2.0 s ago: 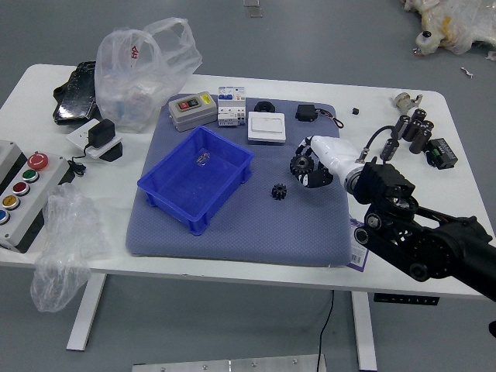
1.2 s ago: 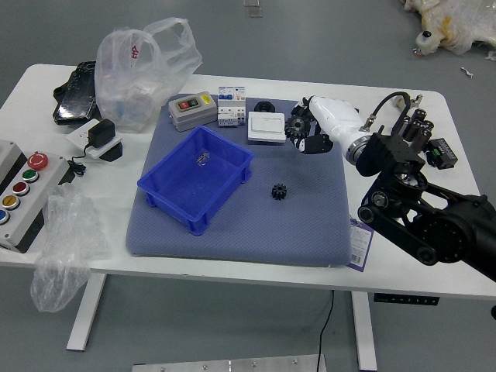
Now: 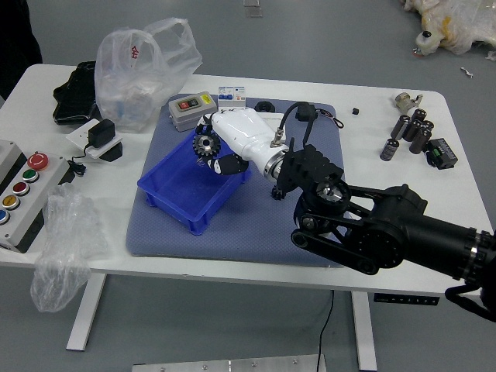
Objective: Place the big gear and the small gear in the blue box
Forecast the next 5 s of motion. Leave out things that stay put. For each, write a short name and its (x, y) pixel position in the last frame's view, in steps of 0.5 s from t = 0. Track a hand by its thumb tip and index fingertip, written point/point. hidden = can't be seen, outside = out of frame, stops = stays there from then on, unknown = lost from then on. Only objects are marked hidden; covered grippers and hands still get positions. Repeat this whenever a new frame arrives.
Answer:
big black gear: (206, 145) (201, 196) stops
white five-fingered robot hand: (208, 160)/(198, 131) (208, 168)/(197, 139) (242, 145)/(236, 117) (269, 185)/(269, 156) (272, 190)/(273, 166) (268, 191)/(268, 169) (270, 195)/(270, 174) (276, 198)/(273, 181) (281, 198)/(275, 188) (290, 171)/(282, 161) (275, 195)/(283, 157)
human hand on the left: outside (13, 50)/(16, 60) (54, 25)/(57, 33) (60, 34)/(55, 49) (92, 34)/(90, 45) (92, 35)/(91, 44) (88, 37)/(87, 47) (88, 36)/(88, 45) stops
human hand on the right: outside (109, 1)/(112, 5) (222, 12)/(224, 23) (196, 30)/(199, 39) (219, 47)/(219, 54) (218, 50)/(217, 58) (212, 49)/(212, 58) (211, 48)/(211, 57) (210, 48)/(210, 57) (211, 48)/(211, 57) outside

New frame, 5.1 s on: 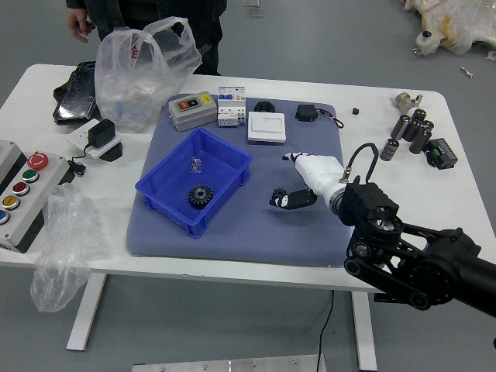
small black gear: (279, 196) (279, 196) (278, 193) (271, 181) (238, 152) (188, 165) (190, 183) (198, 191) stops
white five-fingered robot hand: (271, 202)/(283, 158) (277, 210)/(282, 178) (282, 201)/(278, 184) (275, 189)/(270, 172) (241, 161)/(237, 141) (193, 175)/(187, 153) (192, 192)/(187, 169) (196, 196)/(187, 159) (201, 164)/(202, 120) (254, 146)/(260, 109) (272, 147)/(284, 119)

